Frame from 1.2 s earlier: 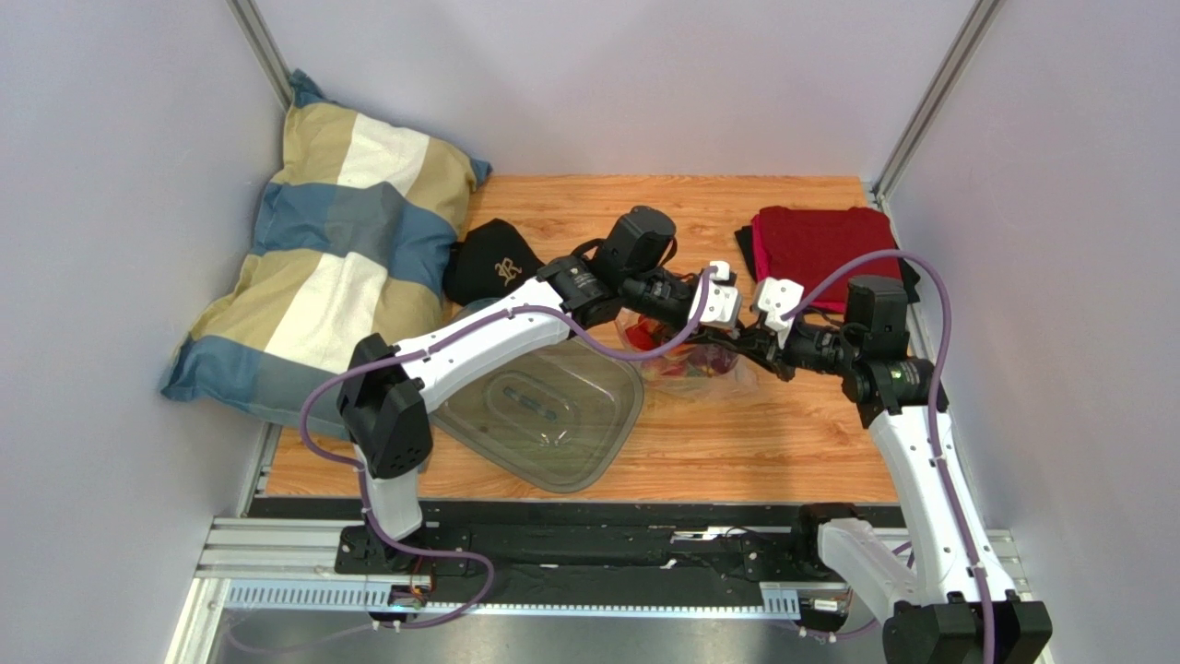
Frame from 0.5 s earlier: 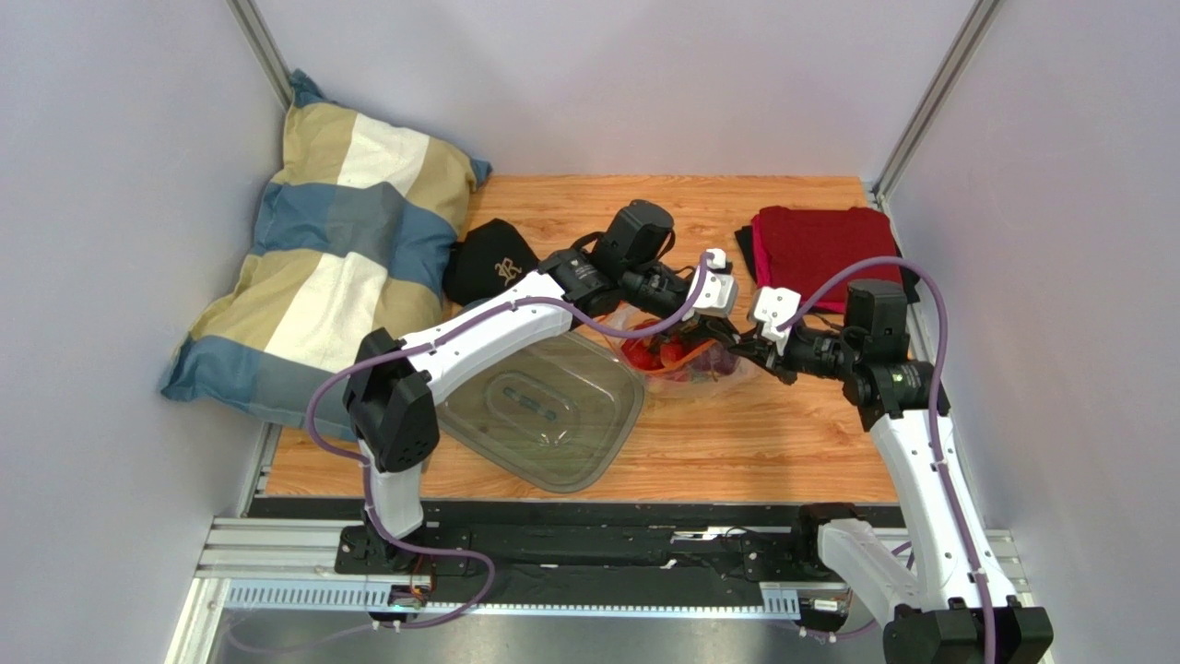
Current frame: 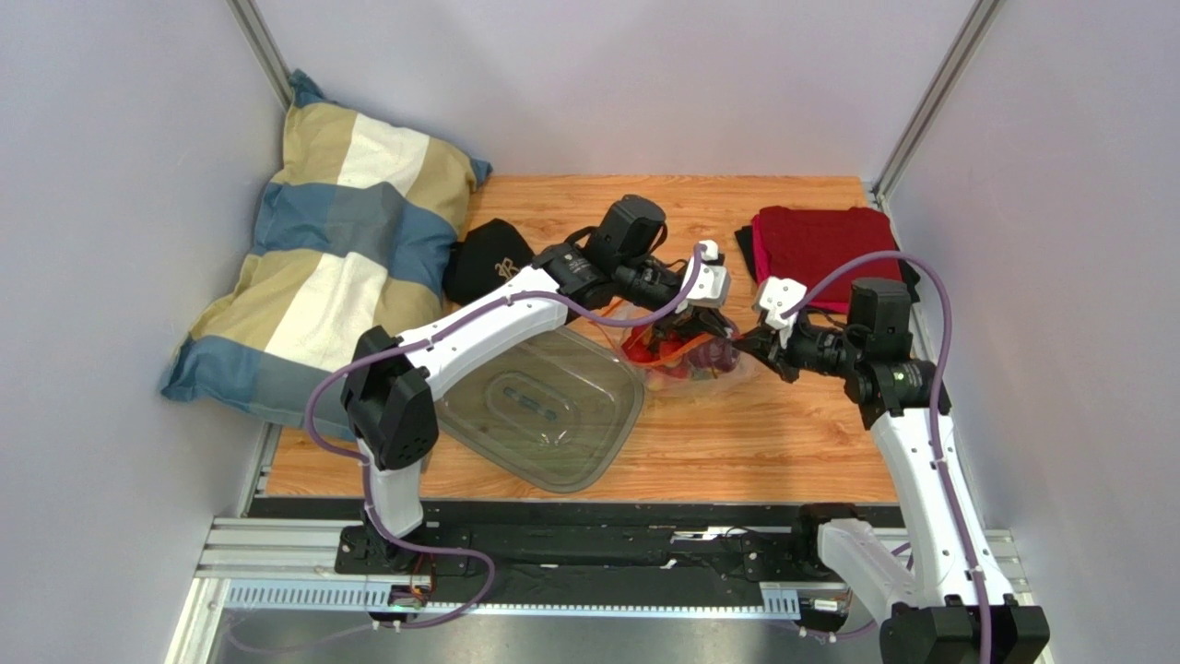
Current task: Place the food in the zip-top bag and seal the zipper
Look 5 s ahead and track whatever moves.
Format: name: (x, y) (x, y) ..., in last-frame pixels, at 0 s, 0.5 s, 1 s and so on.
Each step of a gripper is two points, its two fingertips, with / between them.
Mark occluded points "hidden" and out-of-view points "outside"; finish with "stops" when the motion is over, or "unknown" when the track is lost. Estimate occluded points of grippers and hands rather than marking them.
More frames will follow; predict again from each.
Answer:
clear zip-top bag of food with orange zipper: (688, 349) (684, 345) (675, 340) (692, 348) (713, 363) (708, 367) (714, 375) (722, 372) (725, 370) (719, 334) (705, 272)
robot's left gripper: (724, 331)/(724, 331) (695, 313)/(695, 313) (633, 287)/(633, 287) (695, 300)/(695, 300) (724, 320)/(724, 320) (727, 334)/(727, 334) (718, 336)/(718, 336) (679, 329)/(679, 329) (645, 316)/(645, 316) (648, 272)/(648, 272) (640, 222)/(640, 222)
robot's right gripper: (734, 342)/(734, 342) (752, 336)/(752, 336) (776, 341)/(776, 341) (742, 346)/(767, 297) (724, 353)/(745, 301) (726, 346)/(733, 319) (739, 346)/(739, 346) (757, 347)/(757, 347) (772, 348)/(772, 348) (768, 317)/(768, 317) (755, 240)/(755, 240)

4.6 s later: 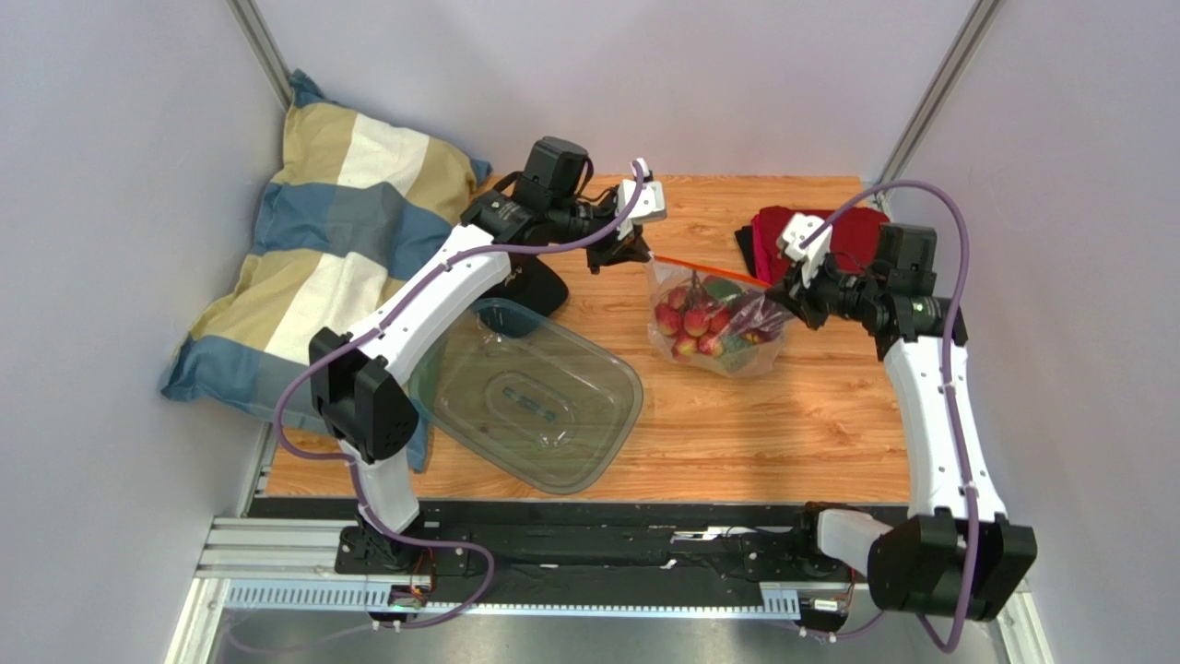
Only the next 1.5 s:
clear zip-top bag of food with orange zipper: (715, 315) (701, 255) (678, 239) (675, 263)
robot's left gripper: (646, 255)/(646, 255) (633, 207)/(633, 207) (608, 204)/(608, 204) (594, 283)/(613, 313)
robot's right gripper: (768, 292)/(768, 292) (749, 215)/(749, 215) (710, 208)/(710, 207) (709, 321)/(726, 282)

